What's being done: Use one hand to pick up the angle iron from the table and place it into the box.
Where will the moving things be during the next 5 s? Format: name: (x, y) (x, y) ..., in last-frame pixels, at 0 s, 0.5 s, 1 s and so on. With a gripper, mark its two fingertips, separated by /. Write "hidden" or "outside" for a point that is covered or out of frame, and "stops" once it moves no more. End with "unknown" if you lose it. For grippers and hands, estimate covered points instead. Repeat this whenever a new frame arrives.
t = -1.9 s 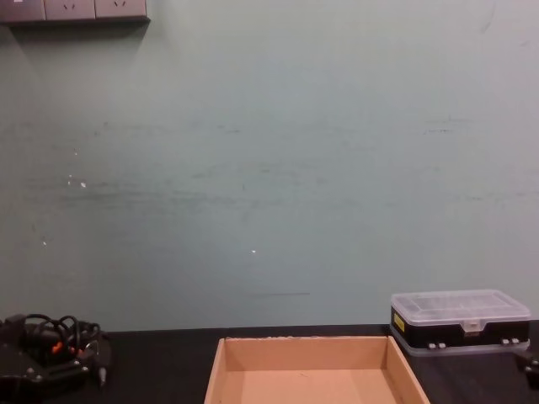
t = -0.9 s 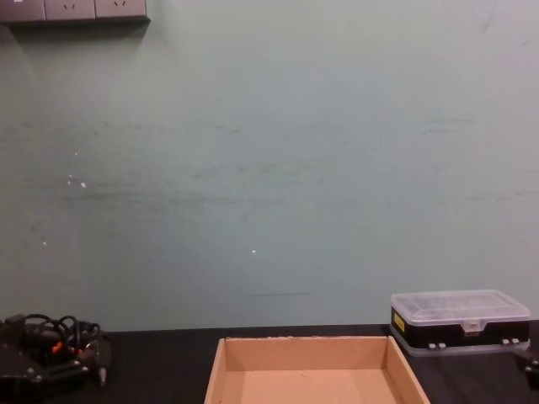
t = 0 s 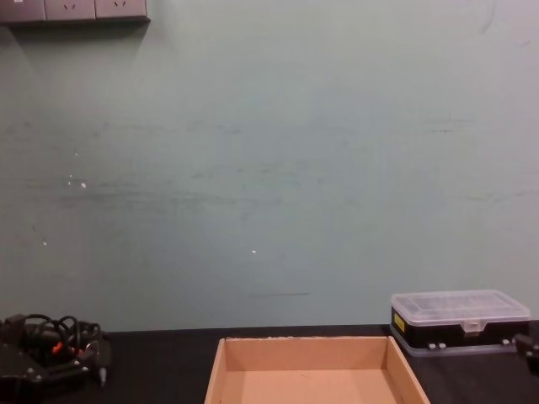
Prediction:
robot's right gripper: (522, 346)/outside (513, 303)/outside (462, 323)/(503, 269) outside/(468, 342) outside outside outside outside outside outside (414, 390)/(417, 383)

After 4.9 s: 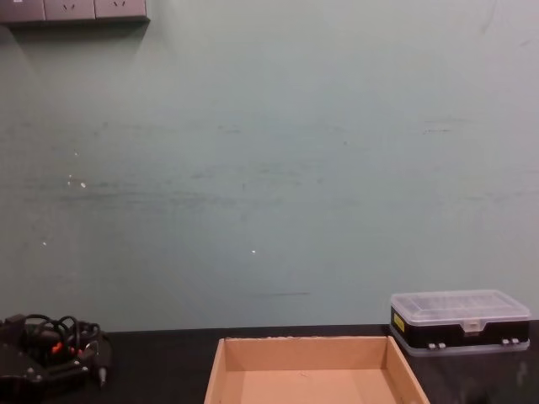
silver angle bracket: hidden (389, 268) (358, 293) (328, 318) (305, 341) (310, 359) (312, 383) stops
robot's right gripper: outside (378, 263)/(382, 258) (335, 260)/(339, 256) (298, 311)/(302, 306) (291, 338)/(296, 334) (298, 352)/(302, 348) (292, 362)/(308, 345) (300, 318)/(336, 286) (348, 296)/(386, 252) (379, 361)/(410, 301) outside/(409, 379)

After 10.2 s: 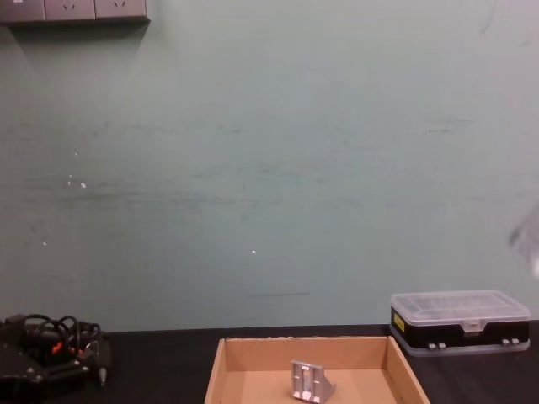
silver angle bracket: hidden (406, 375) (398, 356) (389, 360) (376, 371) (366, 383) (366, 393) stops
robot's right gripper: outside outside/(399, 374) (385, 346)/(396, 305) (375, 361)/(387, 326) (361, 372)/(374, 340) (352, 379)/(365, 347) (353, 387)/(375, 332) (367, 348)/(390, 291) (366, 380)/(377, 306) outside outside

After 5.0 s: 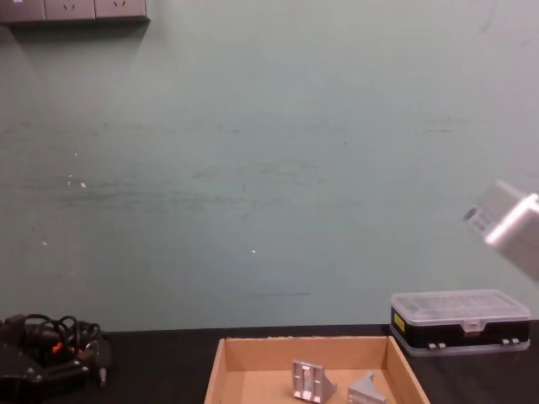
silver angle bracket: hidden hidden hidden hidden hidden hidden hidden hidden hidden (293, 363) (293, 376)
robot's right gripper: outside outside outside outside outside outside outside outside (309, 383)/(310, 375) (308, 374)/(309, 368) (307, 399)/(309, 392)

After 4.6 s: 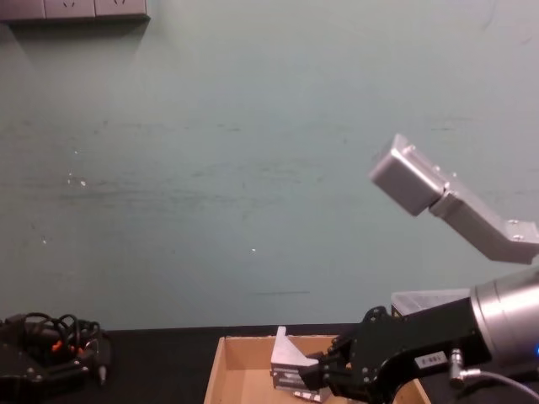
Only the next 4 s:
silver angle bracket: (293, 363) (293, 379) (293, 388) hidden hidden hidden hidden hidden hidden
robot's right gripper: (307, 379)/(309, 372) (306, 400)/(308, 393) outside/(307, 396) (301, 390)/(317, 349) (396, 309)/(436, 267) (485, 341)/(537, 306) stops

